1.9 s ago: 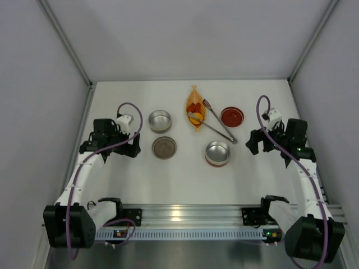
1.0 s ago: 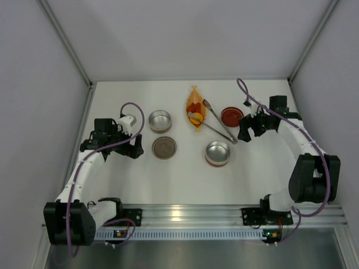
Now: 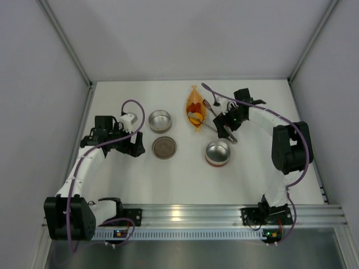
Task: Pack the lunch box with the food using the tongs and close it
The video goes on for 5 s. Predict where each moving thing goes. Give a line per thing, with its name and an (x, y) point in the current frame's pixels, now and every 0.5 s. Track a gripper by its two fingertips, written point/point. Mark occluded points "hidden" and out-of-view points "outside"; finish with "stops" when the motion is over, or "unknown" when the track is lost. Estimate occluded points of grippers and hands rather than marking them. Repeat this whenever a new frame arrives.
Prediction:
metal tongs: (215, 123) (215, 123) (215, 123) (214, 124) (215, 119) (218, 111) (221, 112) (226, 111) (226, 112) stops
robot's right gripper: (219, 137)/(229, 126) (217, 137)/(227, 126) (213, 137)/(222, 126) (213, 136)/(220, 127) (215, 131)/(220, 125) (218, 117)/(222, 112) (221, 119)/(224, 115) (227, 117)/(230, 114) (225, 120)/(227, 117) (224, 122)/(226, 120) (224, 122)/(226, 120)

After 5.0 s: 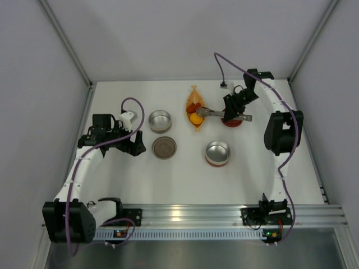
metal tongs: (224, 114) (225, 116) (224, 118) (224, 112) (205, 110) (190, 112) (182, 116) (181, 113) (186, 107) (202, 111) (214, 115)
round orange food piece: (196, 118) (196, 118) (195, 119) (193, 111) (175, 109) (162, 113) (158, 119) stops
robot's left gripper: (131, 142)/(145, 149) (131, 143)/(146, 150) (132, 143)/(146, 150) (132, 144)/(146, 150) (124, 140)/(139, 143) (123, 139)/(138, 141) stops
robot's right gripper: (224, 122)/(226, 120) (224, 123)/(227, 121) (224, 125)/(226, 124) (223, 121)/(225, 120) (204, 116)/(205, 115) (191, 118)/(192, 117) (184, 123)/(185, 122) (182, 124)/(185, 122) (187, 114)/(191, 110) (210, 119)/(217, 116) (211, 120)/(218, 118)

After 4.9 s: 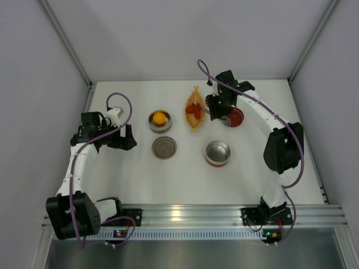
metal tongs: (214, 114) (212, 117) (210, 119) (211, 118) (213, 117) (215, 110) (209, 113) (206, 117) (206, 117) (204, 116) (202, 116)
robot's right gripper: (212, 119)/(218, 117) (209, 122)/(215, 120) (207, 127)/(214, 125) (207, 128)/(214, 125) (211, 124)/(215, 122) (214, 117)/(219, 116) (206, 120)/(213, 117) (208, 124)/(215, 122) (205, 125)/(212, 123) (203, 122)/(210, 121) (200, 123)/(207, 121)

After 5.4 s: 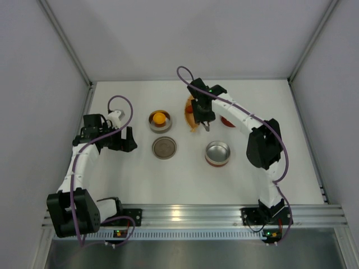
metal tongs: (202, 117) (201, 120) (203, 121) (207, 122) (207, 119) (208, 116) (207, 116) (206, 118) (208, 112) (221, 115) (239, 140)
red sausage: hidden hidden hidden (199, 111) (199, 111) (199, 110) (199, 110) (200, 109) (199, 103) (202, 99) (210, 126)
robot's right gripper: (199, 123)/(207, 122) (199, 127)/(206, 125) (202, 131)/(207, 130) (203, 128)/(207, 128) (203, 124)/(209, 124) (206, 120)/(212, 120) (204, 123)/(211, 122) (205, 125)/(210, 124) (206, 121)/(210, 120) (218, 114)/(222, 112) (243, 152)/(245, 149)

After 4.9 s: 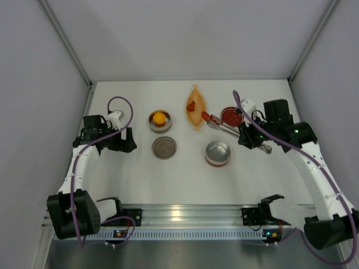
metal tongs: (238, 134) (242, 157) (243, 160) (242, 159) (241, 151) (227, 125) (217, 116) (211, 113) (207, 111) (204, 113) (203, 115)
red sausage: (209, 118) (213, 148) (216, 152) (217, 152) (216, 156) stops
robot's right gripper: (239, 141)/(242, 138) (246, 166)/(248, 162) (248, 166)/(250, 162) (247, 165)/(249, 162) (244, 159)/(248, 153) (229, 130)/(233, 127) (214, 120)/(218, 120) (208, 120)/(214, 120) (204, 117)/(211, 118) (201, 119)/(208, 120) (200, 122)/(206, 122)

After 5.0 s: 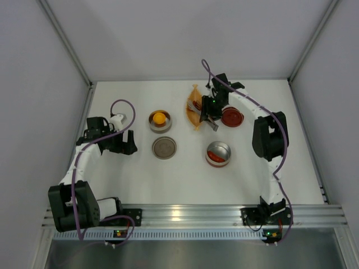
metal tongs: (203, 115) (205, 112) (213, 107) (233, 123) (247, 142) (249, 149) (246, 148) (255, 134) (272, 113) (267, 117) (263, 120)
red-brown chicken drumstick: (192, 106) (193, 104) (197, 102) (208, 117) (219, 140) (223, 149) (223, 153) stops
robot's right gripper: (200, 122)/(206, 122) (202, 120)/(206, 121) (209, 112)/(212, 113) (237, 126)/(240, 124) (251, 149)/(253, 145) (254, 155)/(256, 151) (252, 157)/(255, 150) (252, 140)/(255, 136) (268, 117)/(272, 117) (262, 125)/(268, 125) (258, 126)/(274, 124)

